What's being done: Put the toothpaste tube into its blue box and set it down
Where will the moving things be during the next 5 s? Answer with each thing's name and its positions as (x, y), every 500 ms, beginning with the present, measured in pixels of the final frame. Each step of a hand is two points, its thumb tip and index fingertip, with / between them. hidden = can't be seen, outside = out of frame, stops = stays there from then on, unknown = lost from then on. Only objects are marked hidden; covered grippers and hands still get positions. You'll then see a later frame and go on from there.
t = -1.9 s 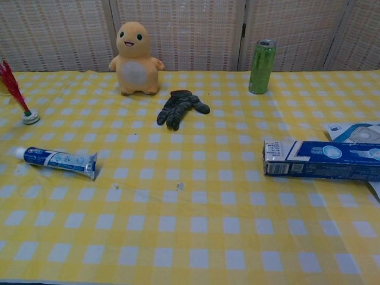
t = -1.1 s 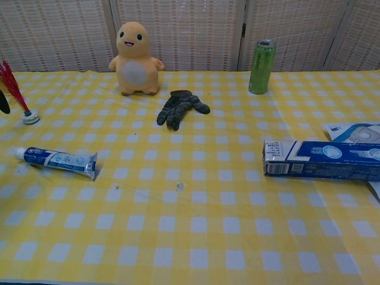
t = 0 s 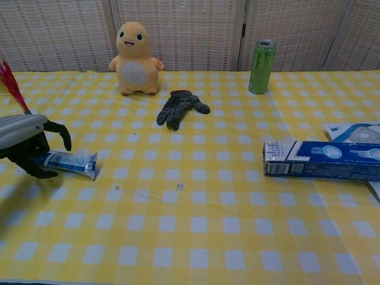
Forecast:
blue and white toothpaste tube: (58, 162) (61, 161) (58, 158) (62, 144) (54, 144) (46, 137) (40, 123) (37, 76) (61, 30) (82, 4) (87, 2)
blue toothpaste box: (329, 160) (329, 160) (329, 160) (329, 160) (329, 160) (329, 160) (325, 159) (287, 119) (253, 103) (215, 94) (181, 97)
left robot hand: (58, 174)/(69, 150) (69, 176)/(77, 154) (71, 166)/(71, 152) (71, 147)/(67, 126) (54, 147)/(55, 121) (46, 140)/(47, 115) (39, 126)/(41, 102) (27, 86)/(30, 58) outside outside outside
right robot hand: outside outside outside (379, 145)/(367, 89) (366, 171)/(328, 112) (334, 181)/(309, 143) (330, 174)/(313, 140) (292, 139)/(285, 99) (260, 127)/(256, 85) (224, 120)/(223, 77) (190, 124)/(191, 81)

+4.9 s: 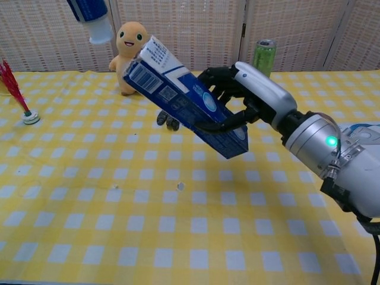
blue and white toothpaste tube: (86, 2) (92, 2) (71, 2) hidden hidden hidden hidden hidden hidden hidden hidden
blue toothpaste box: (186, 98) (159, 91) (136, 80) (128, 72) (132, 61) (128, 53) (123, 57) (120, 58) (130, 43) (136, 36) (137, 42)
right robot hand: (195, 125)/(196, 82) (168, 120)/(173, 77) (146, 112)/(154, 68) (139, 105)/(148, 61) (140, 94)/(152, 51) (135, 87)/(148, 42) (130, 90)/(144, 46) (125, 91)/(141, 48) (132, 72)/(149, 28) (135, 63)/(154, 18) (137, 71)/(154, 24)

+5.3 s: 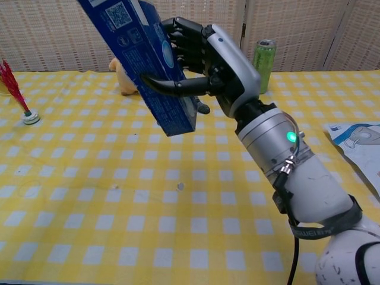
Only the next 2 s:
blue toothpaste box: (139, 45) (195, 65) (247, 116) (258, 149) (255, 166)
right robot hand: (141, 76)/(156, 26) (206, 95)/(209, 44) (253, 139)/(247, 97) (273, 159)/(259, 111) (289, 160)/(266, 98)

